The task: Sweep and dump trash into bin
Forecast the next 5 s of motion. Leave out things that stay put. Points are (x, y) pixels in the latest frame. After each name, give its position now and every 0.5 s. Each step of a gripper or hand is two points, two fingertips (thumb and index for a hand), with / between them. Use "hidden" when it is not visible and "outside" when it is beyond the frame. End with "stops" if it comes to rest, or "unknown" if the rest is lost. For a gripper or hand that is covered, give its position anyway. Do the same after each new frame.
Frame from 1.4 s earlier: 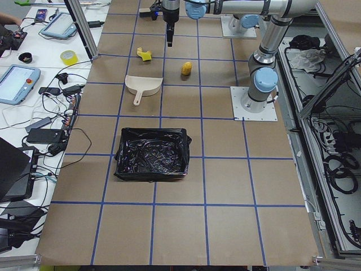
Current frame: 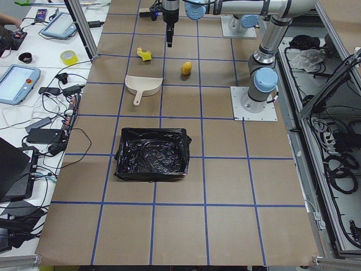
hand brush with black bristles: (153, 12) (153, 12) (153, 12) (153, 12) (153, 11) (151, 9) (149, 9) (147, 21) (148, 32) (151, 42) (152, 50)
robot's left gripper: (170, 47)/(171, 37) (167, 48)/(168, 37) (154, 58)/(160, 48) (148, 72)/(157, 63) (143, 81)/(155, 73) (134, 86)/(149, 81) (131, 86)/(147, 82) (127, 88)/(143, 88) (127, 91)/(142, 92) (131, 94)/(146, 94) (134, 96)/(148, 95)
robot's right gripper: outside outside outside (166, 9)/(163, 4) (167, 11)/(165, 6) (167, 9)/(166, 7) (162, 8)/(162, 6) (161, 22)/(161, 19) (165, 39)/(165, 37) (167, 50)/(167, 47) (166, 61)/(167, 59)

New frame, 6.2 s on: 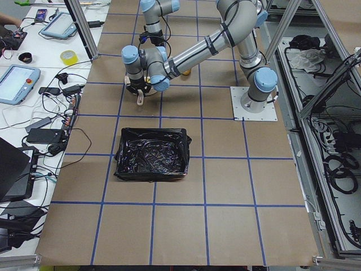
beige dustpan: (143, 87) (155, 87) (168, 87) (178, 87) stops
hand brush with black bristles: (149, 64) (159, 60) (168, 55) (177, 52) (179, 55) (182, 58) (183, 61) (184, 63) (184, 65) (182, 61) (180, 56)
orange-yellow toy potato: (186, 68) (186, 68) (186, 68) (186, 68) (186, 68) (186, 68) (186, 69) (187, 71) (186, 73) (184, 77) (181, 81)
yellow sponge piece: (147, 79) (160, 81) (172, 83) (182, 85) (183, 84) (184, 84) (184, 84) (184, 84) (184, 84) (184, 85) (183, 86)
human hand: (21, 21)/(21, 26) (21, 20)/(22, 23) (21, 19)/(23, 20) (22, 18)/(25, 18) (23, 17)/(27, 16) (25, 15)/(29, 14) stops
robot's left gripper: (140, 96)/(145, 96) (152, 100)/(157, 100) (168, 98)/(173, 98) (176, 94)/(181, 94) stops
robot's right gripper: (164, 63)/(165, 61) (170, 45)/(170, 42) (185, 43)/(185, 40) (196, 52)/(196, 49) (198, 54)/(198, 52) (201, 58)/(201, 55) (203, 63)/(204, 60) (204, 65)/(205, 62) (201, 71)/(202, 69) (200, 74)/(200, 72) (199, 62)/(199, 59)

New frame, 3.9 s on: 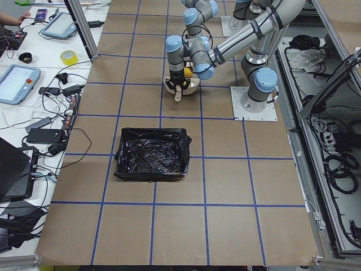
beige dustpan: (181, 86) (181, 86) (181, 86) (180, 85) (176, 84) (167, 84) (163, 99) (160, 120) (163, 147) (164, 165) (162, 167)
hand brush with black bristles: (184, 66) (182, 61) (180, 57) (172, 46) (162, 32) (159, 28) (155, 24) (151, 19) (152, 13) (154, 9) (154, 11)
orange-yellow toy potato: (187, 72) (184, 76) (181, 80) (179, 81) (175, 80) (168, 80) (165, 94) (164, 114) (165, 136) (163, 150) (156, 146)
toy croissant: (172, 83) (172, 83) (172, 83) (171, 83) (166, 82) (157, 83) (154, 99) (153, 122) (155, 147) (154, 164) (149, 163)
yellow sponge piece: (184, 84) (184, 85) (183, 86) (182, 86) (181, 85) hidden hidden (166, 123) (166, 149) (166, 166) hidden
robot's left gripper: (177, 94)/(182, 94) (177, 94)/(182, 94) (177, 94)/(182, 94) (177, 94)/(182, 94) (175, 94)/(180, 94) (170, 97)/(175, 96) (167, 104)/(173, 102) (178, 130)/(183, 126) (183, 157)/(188, 153) (184, 173)/(190, 169) (171, 173)/(179, 170)
robot's right gripper: (202, 70)/(203, 68) (200, 74)/(201, 72) (199, 65)/(200, 63) (189, 45)/(189, 42) (179, 34)/(179, 32) (177, 30)/(177, 29) (171, 24)/(171, 22) (166, 21)/(166, 18) (166, 10)/(166, 8) stops

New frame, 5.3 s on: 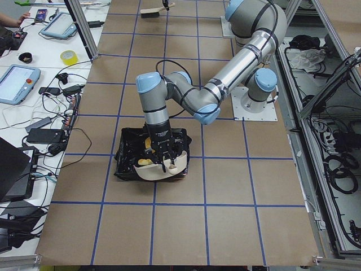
beige dustpan: (161, 168) (152, 157) (149, 132) (147, 105) (144, 80) (143, 79) (142, 78) (142, 79) (142, 80) stops
robot's left gripper: (162, 166)/(170, 164) (153, 156)/(161, 155) (145, 132)/(153, 131) (141, 105)/(148, 105) (140, 93)/(147, 94) (140, 88)/(146, 88) (138, 87)/(143, 88) (137, 88)/(142, 89) (137, 89)/(142, 89) (136, 90)/(141, 90) (134, 92)/(139, 92)
robot's right gripper: (168, 11)/(168, 9) (166, 10)/(165, 4) (164, 9)/(164, 2) (166, 10)/(163, 4) (168, 10)/(164, 5) (170, 12)/(167, 6) (170, 11)/(170, 9) (170, 11)/(170, 10) (170, 9)/(170, 9) (173, 13)/(173, 12) (174, 15)/(174, 14)

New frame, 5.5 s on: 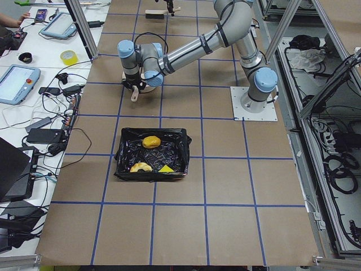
human hand: (25, 15)/(30, 14) (25, 15)/(30, 14) (25, 15)/(30, 14) (25, 15)/(30, 14) (25, 15)/(30, 14) (25, 15)/(30, 14) (25, 15)/(30, 14) (31, 13)/(36, 10) (37, 10)/(44, 5) (39, 11)/(46, 6) (40, 12)/(47, 7)
robot's left gripper: (135, 92)/(140, 93) (136, 92)/(142, 93) (134, 90)/(144, 91) (138, 79)/(150, 78) (147, 58)/(159, 54) (160, 47)/(169, 37) (167, 42)/(171, 30) (173, 42)/(175, 31) (173, 44)/(176, 32) stops
robot's right gripper: (173, 17)/(174, 14) (169, 15)/(170, 10) outside outside outside outside stops

